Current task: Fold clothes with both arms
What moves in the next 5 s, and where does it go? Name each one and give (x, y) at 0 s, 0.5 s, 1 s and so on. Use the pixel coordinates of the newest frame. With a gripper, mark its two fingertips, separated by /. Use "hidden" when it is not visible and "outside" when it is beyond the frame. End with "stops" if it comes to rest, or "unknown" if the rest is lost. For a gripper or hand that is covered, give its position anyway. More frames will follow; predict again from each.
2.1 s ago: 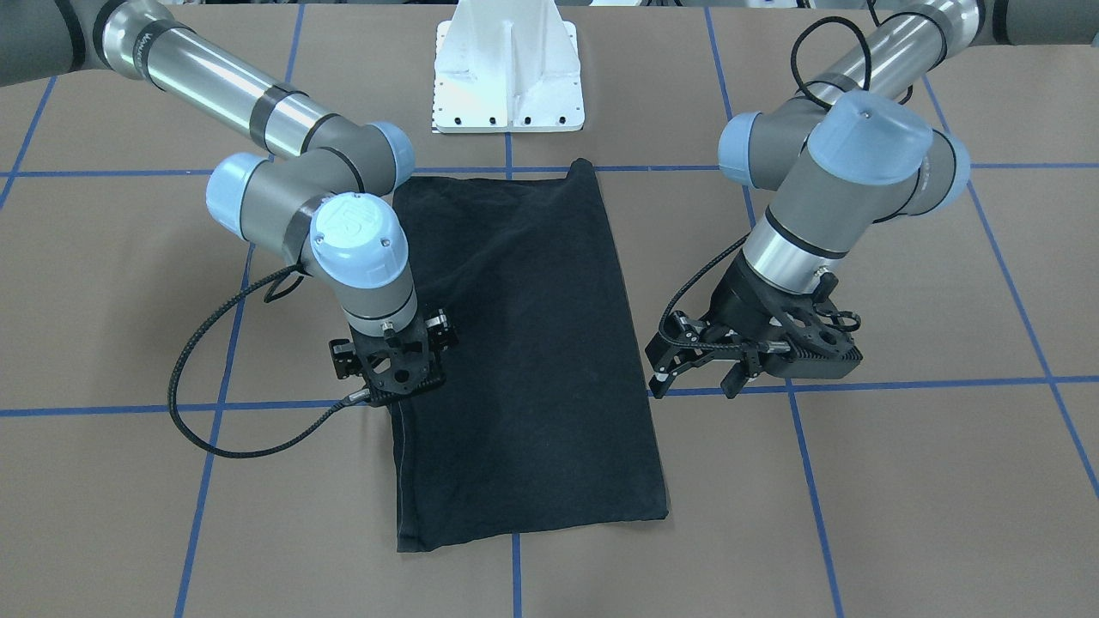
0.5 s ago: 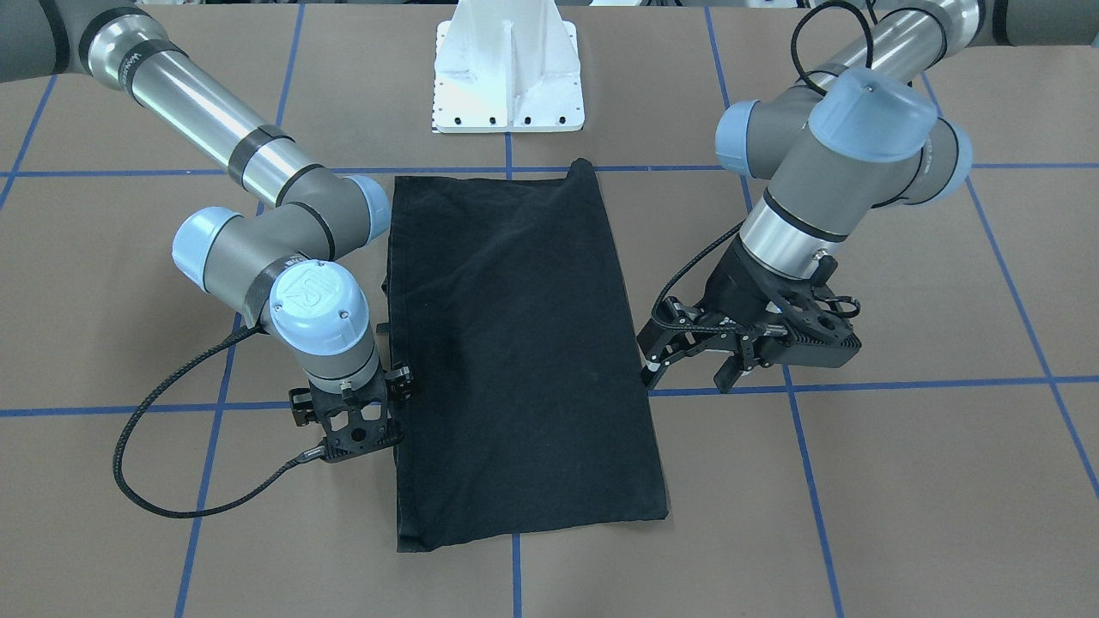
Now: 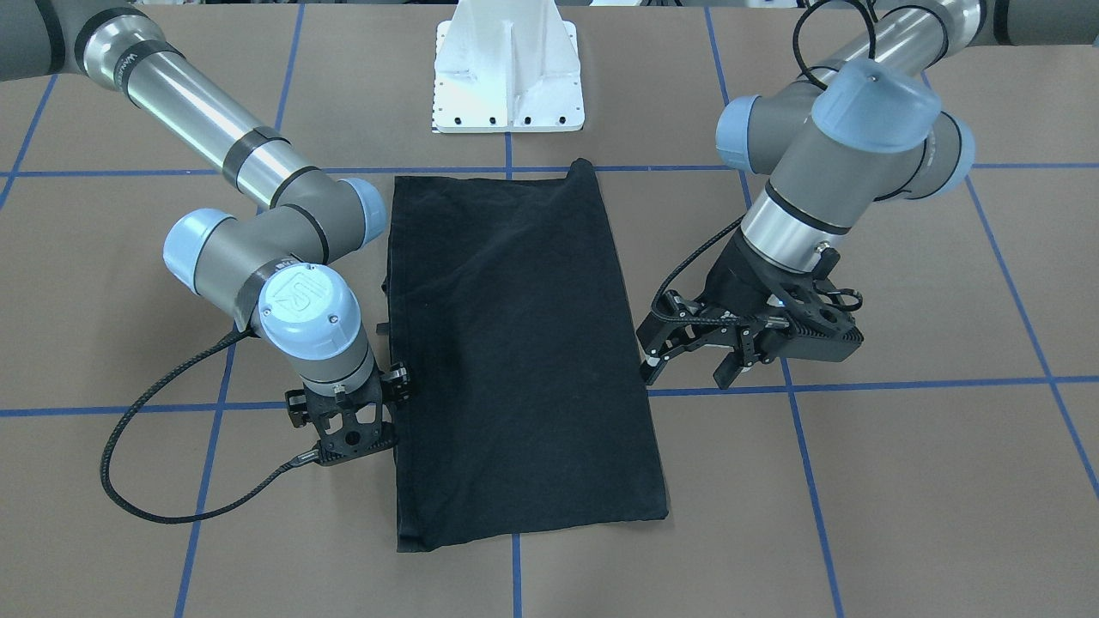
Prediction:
robot's left gripper: (716, 385)/(648, 380) (728, 337)/(663, 329) (694, 256)/(638, 249) (638, 203)/(592, 197) (611, 174)/(568, 171) (600, 159)/(558, 159) (597, 164)/(555, 165) (597, 168)/(555, 170) (593, 170)/(555, 172) stops
robot's right gripper: (396, 403)/(331, 422) (401, 370)/(336, 389) (378, 290)/(314, 307) (365, 230)/(303, 243) (355, 201)/(294, 216) stops

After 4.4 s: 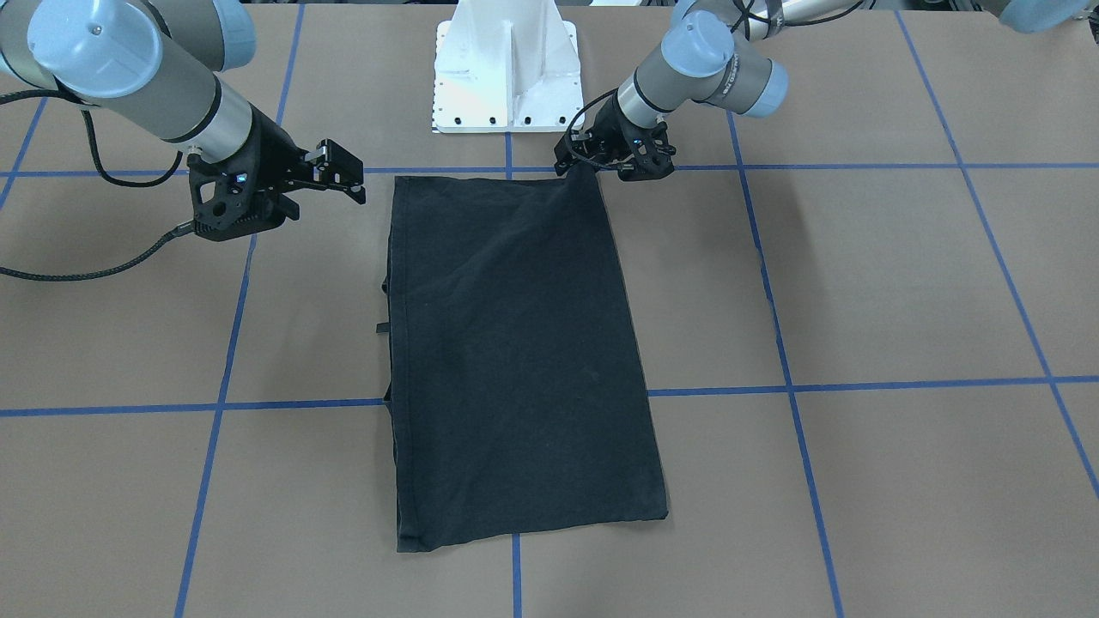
robot's right gripper: (362, 198)/(301, 214) (362, 198)/(301, 214) (362, 199)/(301, 214) (362, 198)/(302, 214) (402, 191)/(343, 199) (436, 183)/(379, 186) (444, 191)/(389, 192) stops

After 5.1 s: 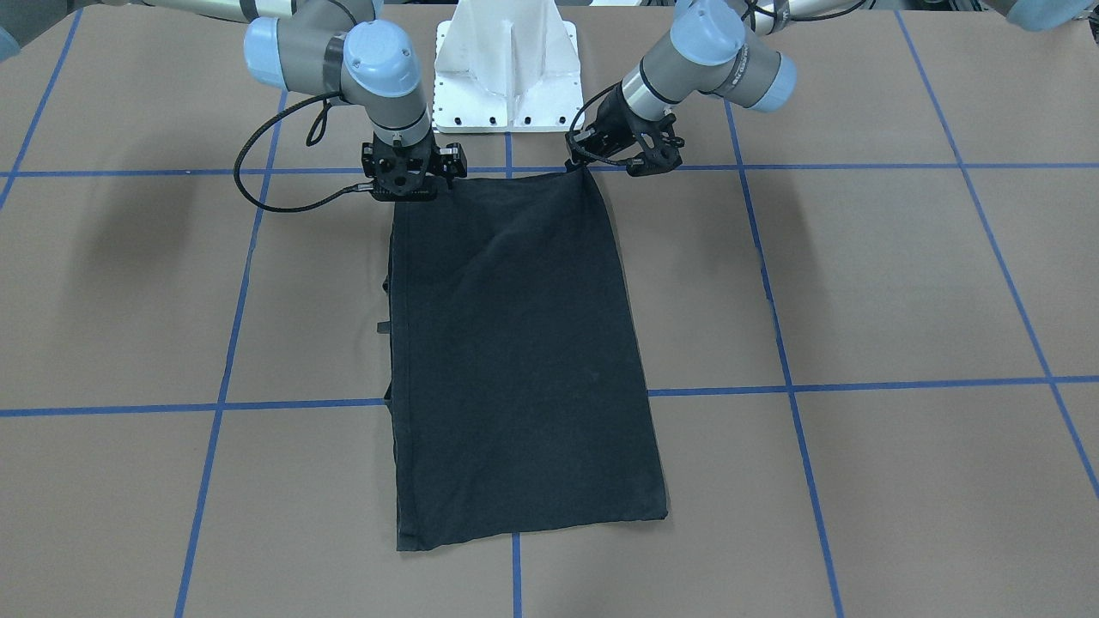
robot's right gripper: (447, 185)/(394, 186) (445, 188)/(392, 189) (444, 189)/(394, 189) (438, 191)/(396, 191) (436, 191)/(393, 191) (433, 191)/(392, 191) (431, 191)/(395, 191) (429, 192)/(397, 191) (429, 189)/(404, 189) (418, 190)/(417, 190) (421, 184)/(420, 184)

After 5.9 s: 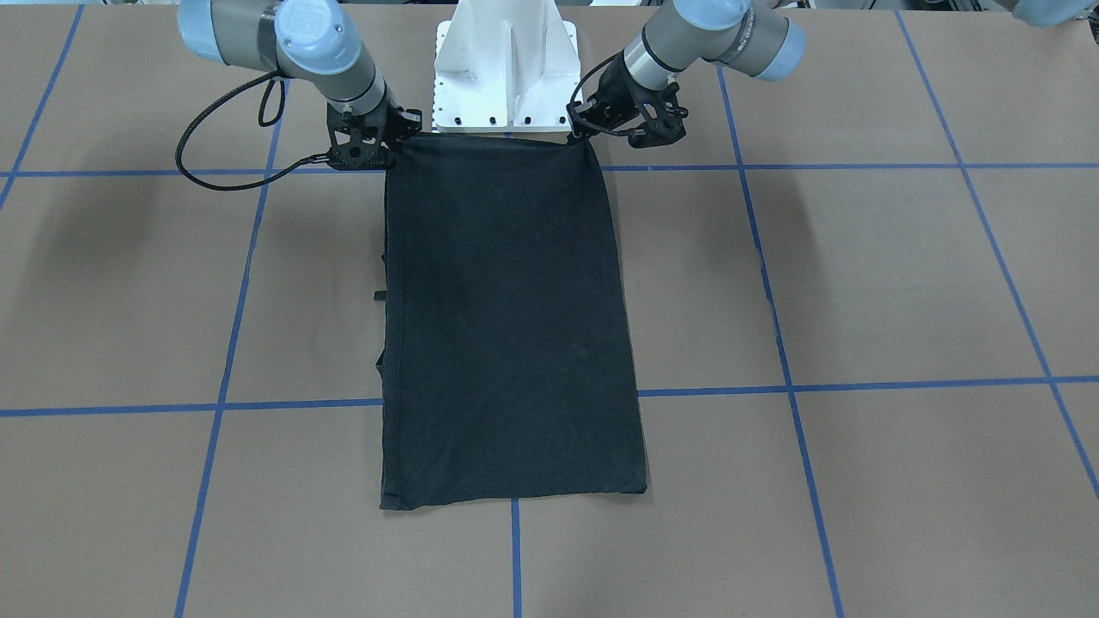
dark folded shirt: (507, 324) (508, 309) (510, 296) (512, 309) (512, 329) (513, 350) (515, 363) (518, 369) (520, 374) (520, 380) (520, 386)
robot's left gripper: (573, 146)/(570, 146) (567, 123)/(564, 123) (573, 113)/(570, 113) (587, 148)/(584, 148) (586, 225)/(583, 225) (616, 286)/(613, 287) (606, 339)/(603, 340) (624, 360)/(621, 361) (637, 381)/(634, 383) (616, 398)/(613, 399) (614, 420)/(611, 422)
robot's right gripper: (395, 144)/(394, 144) (394, 125)/(393, 125) (384, 136)/(382, 136) (369, 159)/(368, 159) (372, 204)/(370, 204) (367, 284)/(366, 284) (366, 323)/(365, 323) (390, 345)/(388, 345) (380, 372)/(379, 372) stops

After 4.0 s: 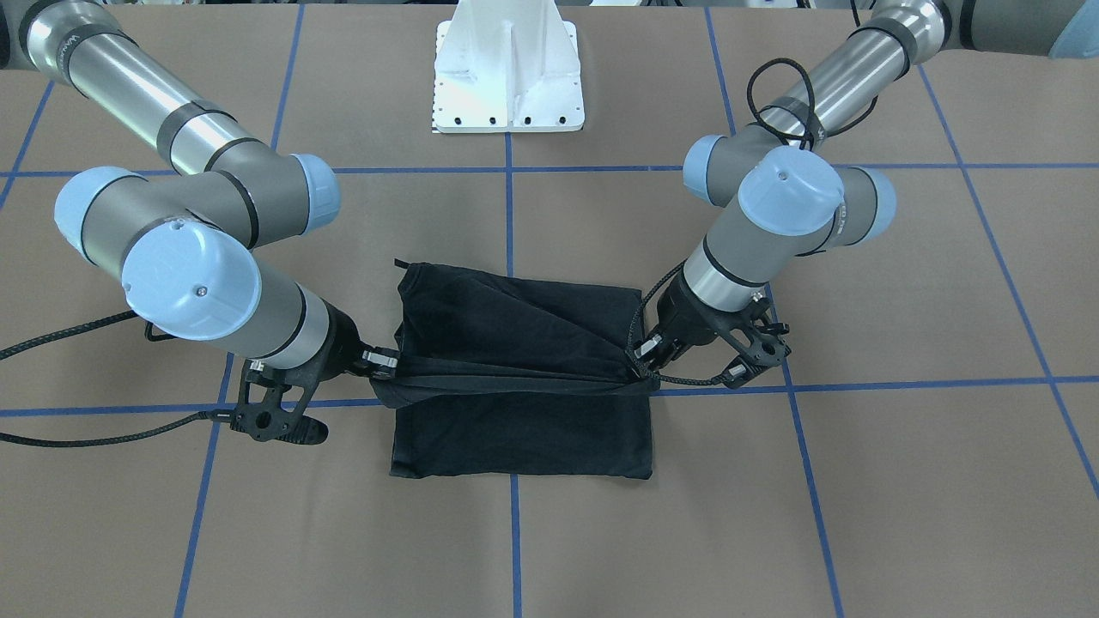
robot's left gripper: (637, 381)/(634, 382) (617, 397)/(614, 399) (614, 420)/(612, 421) (607, 438)/(604, 440) (627, 443)/(602, 460) (660, 447)/(614, 482) (671, 447)/(623, 482) (678, 443)/(628, 476) (686, 441)/(637, 475) stops
robot's right gripper: (380, 372)/(379, 372) (380, 376)/(379, 375) (382, 377)/(381, 377) (390, 386)/(388, 385) (394, 404)/(350, 394) (418, 396)/(352, 383) (484, 352)/(416, 356) (486, 343)/(422, 364) (471, 360)/(415, 382) (469, 368)/(433, 383) (459, 372)/(438, 381)

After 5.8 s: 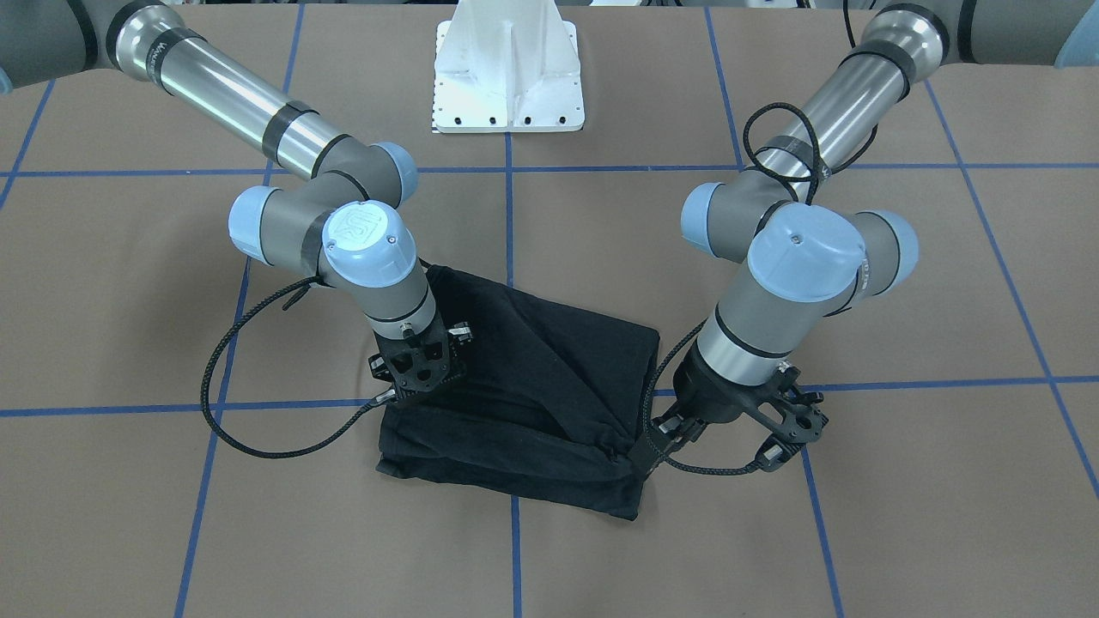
robot's left gripper: (686, 439)/(640, 473) (687, 439)/(640, 474) (688, 439)/(641, 474) (687, 439)/(641, 474) (688, 440)/(641, 475) (687, 440)/(641, 475) (679, 439)/(632, 473) (655, 454)/(607, 488) (652, 472)/(610, 502) (630, 467)/(588, 494) (616, 479)/(600, 489)
robot's right gripper: (447, 376)/(427, 383) (437, 380)/(436, 381) (430, 389)/(429, 389) (405, 412)/(404, 412) (385, 428)/(385, 428) (387, 435)/(369, 440) (411, 430)/(341, 448) (406, 430)/(334, 449) (400, 433)/(327, 453) (395, 436)/(322, 455) (391, 437)/(318, 456)

